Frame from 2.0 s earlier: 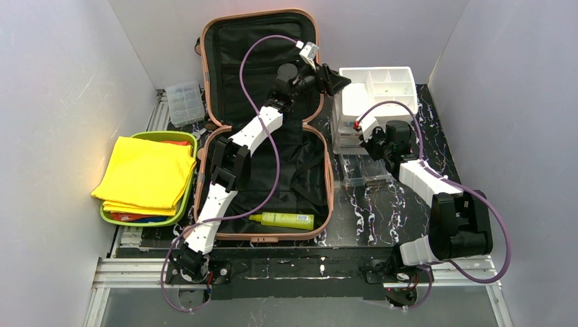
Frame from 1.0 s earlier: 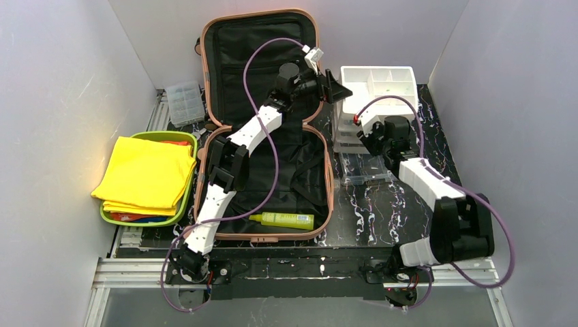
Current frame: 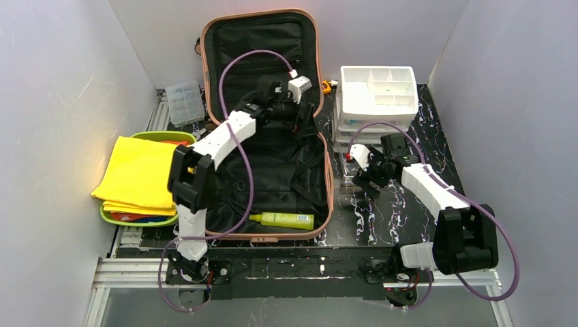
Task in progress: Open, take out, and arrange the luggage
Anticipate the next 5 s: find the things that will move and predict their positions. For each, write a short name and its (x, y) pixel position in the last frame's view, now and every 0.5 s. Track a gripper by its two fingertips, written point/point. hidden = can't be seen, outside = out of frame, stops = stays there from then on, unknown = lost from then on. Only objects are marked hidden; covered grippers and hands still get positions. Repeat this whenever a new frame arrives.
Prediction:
robot's left gripper: (304, 120)/(319, 131) (325, 101)/(340, 111) (338, 119)/(351, 127) (340, 120)/(353, 127) (344, 122)/(356, 130) (339, 126)/(352, 134) (286, 149)/(298, 169) (285, 198)/(294, 216) (290, 204)/(299, 222) (278, 205)/(277, 229) (270, 220)/(267, 240)
robot's right gripper: (366, 190)/(375, 170) (365, 191)/(373, 174) (361, 184)/(367, 175) (355, 181)/(357, 177) (353, 176)/(355, 173) (350, 185)/(361, 167) (359, 175)/(369, 151) (364, 175)/(374, 150) (364, 181)/(373, 157) stops

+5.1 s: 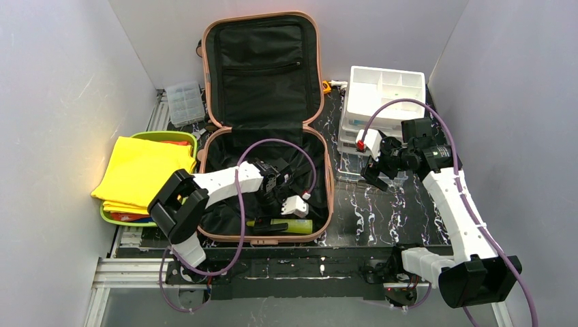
yellow-green bottle: (283, 226) (289, 211) (305, 179) (332, 155) (356, 161) (348, 167) (341, 166) (339, 166) (337, 168) (344, 167) (368, 163)
robot's left gripper: (270, 219)/(266, 241) (273, 221)/(272, 227) (284, 184)/(285, 192) (320, 151)/(322, 159) (346, 159)/(346, 168) (333, 166)/(332, 175) (326, 160)/(326, 170) (325, 165)/(325, 175) (322, 166)/(323, 176) (303, 146)/(311, 172) (256, 144)/(272, 164)
robot's right gripper: (366, 180)/(375, 156) (366, 181)/(375, 156) (367, 177)/(378, 152) (391, 144)/(415, 125) (390, 152)/(406, 124) (380, 169)/(387, 139) (361, 180)/(364, 152) (354, 181)/(356, 154) (351, 173)/(352, 160) (361, 173)/(363, 159) (396, 167)/(400, 154)

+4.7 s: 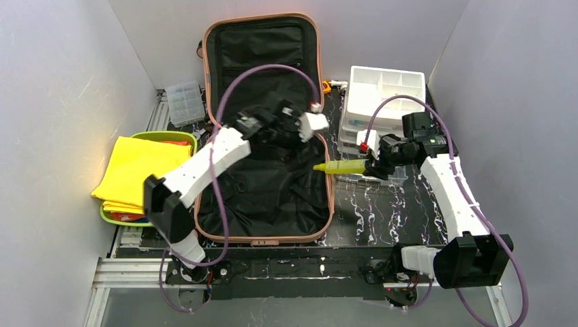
yellow-green bottle: (348, 166) (378, 162) (377, 165) (374, 168) (373, 170) (372, 169) (371, 168) (371, 169) (371, 170) (369, 168) (365, 164)
robot's left gripper: (298, 142)/(307, 167) (255, 147)/(270, 165) (248, 153)/(265, 169) (271, 114)/(285, 131) (322, 105)/(335, 116) (359, 89)/(369, 106) (367, 98)/(374, 120) (373, 111)/(374, 135) (375, 121)/(375, 128) (375, 125)/(375, 130) (372, 128)/(372, 132)
robot's right gripper: (364, 172)/(366, 159) (396, 168)/(400, 155) (392, 170)/(395, 158) (386, 172)/(392, 153) (389, 173)/(396, 151) (383, 193)/(387, 171) (380, 198)/(384, 175) (379, 197)/(382, 174) (375, 195)/(378, 173) (371, 188)/(374, 170) (371, 183)/(373, 173)

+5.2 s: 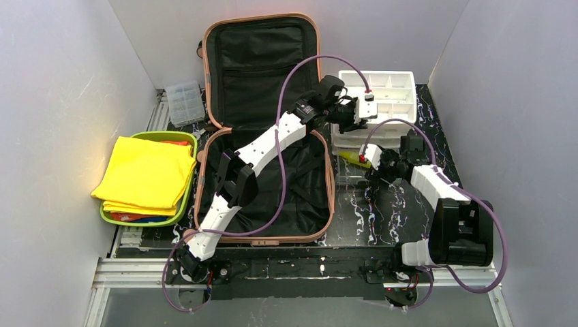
yellow-green bottle: (364, 163) (361, 164) (360, 164) (361, 168) (361, 172) (361, 175) hidden hidden (368, 170) hidden hidden
white drawer organizer: (374, 109) (372, 111) (373, 113) (374, 116) (375, 120) stops
clear plastic drawer: (368, 169) (366, 171) (366, 172) (367, 175) (368, 178) (368, 180) (368, 165) (368, 161) (368, 162) (368, 157) (367, 154)
robot's left gripper: (367, 125)/(367, 129) (362, 125)/(362, 128) (364, 127)/(364, 130) (369, 131)/(369, 134) (372, 138)/(373, 140) (374, 142)/(375, 144) (374, 139)/(376, 141) (372, 133)/(375, 139) stops
robot's right gripper: (372, 179)/(378, 163) (377, 182)/(380, 164) (369, 184)/(370, 179) (374, 189)/(374, 188) (376, 197)/(376, 194) (375, 190)/(375, 189) (375, 176)/(377, 172) (377, 178)/(378, 169) (371, 188)/(371, 188) (372, 171)/(372, 171) (371, 166)/(371, 166)

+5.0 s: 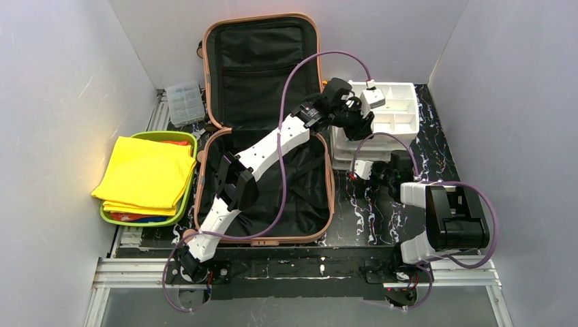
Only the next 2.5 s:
robot's left gripper: (372, 135)/(373, 138) (368, 127)/(377, 148) (342, 101)/(357, 121) (240, 124)/(263, 141) (197, 166)/(223, 175) (217, 196)/(235, 222)
robot's right gripper: (371, 166)/(371, 166) (370, 180)/(373, 161) (371, 186)/(376, 159) (364, 168)/(378, 146) (390, 139)/(419, 125) (380, 200)/(402, 175)

